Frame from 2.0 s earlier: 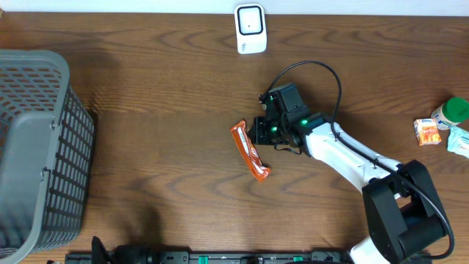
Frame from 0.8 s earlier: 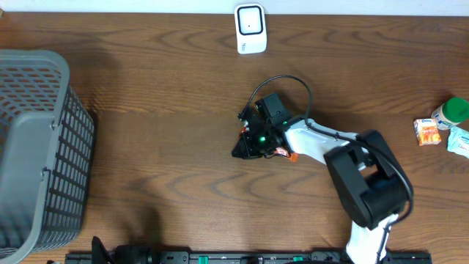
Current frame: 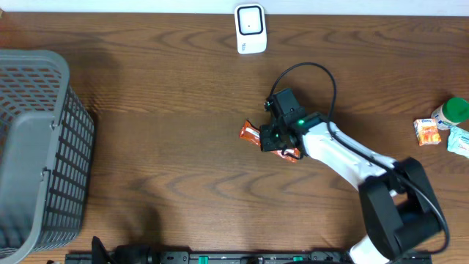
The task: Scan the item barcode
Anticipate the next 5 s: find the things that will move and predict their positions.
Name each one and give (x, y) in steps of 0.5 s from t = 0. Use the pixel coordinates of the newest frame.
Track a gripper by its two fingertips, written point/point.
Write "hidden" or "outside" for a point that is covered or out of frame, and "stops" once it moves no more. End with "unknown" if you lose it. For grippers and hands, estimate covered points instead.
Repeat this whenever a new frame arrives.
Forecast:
orange-red snack bar: (269, 142) (268, 142) (268, 145) (268, 145) (268, 146) (266, 150) (264, 152) (264, 155) (266, 159) (268, 162) (270, 154)
robot's right gripper: (266, 140)/(266, 140) (265, 143)/(265, 143) (269, 140)/(301, 143) (275, 146)/(302, 145) (264, 150)/(282, 144) (259, 159)/(277, 155) (256, 176)/(285, 172) (245, 164)/(276, 159) (257, 164)/(264, 163) (259, 180)/(259, 180) (263, 170)/(263, 170)

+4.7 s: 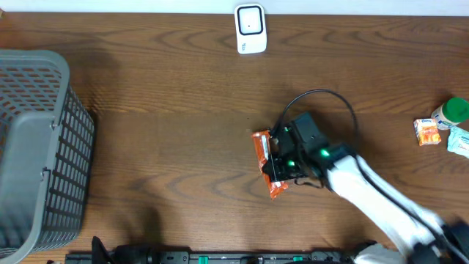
orange-red snack bar: (269, 164) (271, 148) (275, 116) (280, 38) (278, 20) (273, 28) (289, 24) hidden (468, 123) (452, 174) (442, 169)
robot's right gripper: (265, 170)/(265, 170) (266, 177)/(266, 177) (274, 125)/(274, 125) (282, 18)/(282, 18) (283, 24)/(283, 24) (276, 30)/(276, 30) (285, 35)/(285, 35) (439, 12)/(439, 12) outside (456, 170)/(456, 170) (444, 115)/(458, 149)

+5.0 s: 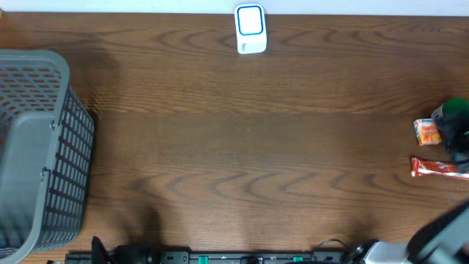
robot's left gripper: (53, 260)/(94, 239) (53, 260)/(94, 239) (53, 260)/(94, 239) (53, 260)/(94, 239) (53, 260)/(94, 239) (53, 260)/(94, 239) (53, 260)/(94, 239) (53, 260)/(94, 239) (59, 209)/(99, 192) (107, 160)/(140, 151) (110, 155)/(143, 149)
robot's right gripper: (444, 115)/(458, 149) (433, 130)/(456, 150) (392, 149)/(441, 156) (409, 171)/outside (406, 162)/(468, 162) (353, 140)/(394, 141) (348, 147)/(387, 151) stops

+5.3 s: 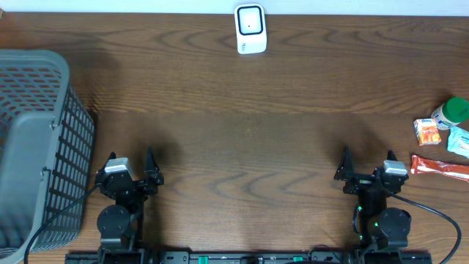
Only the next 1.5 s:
robot's left gripper: (114, 154)/(147, 149) (125, 156)/(156, 152) (123, 159)/(159, 154) (116, 154)/(153, 149)

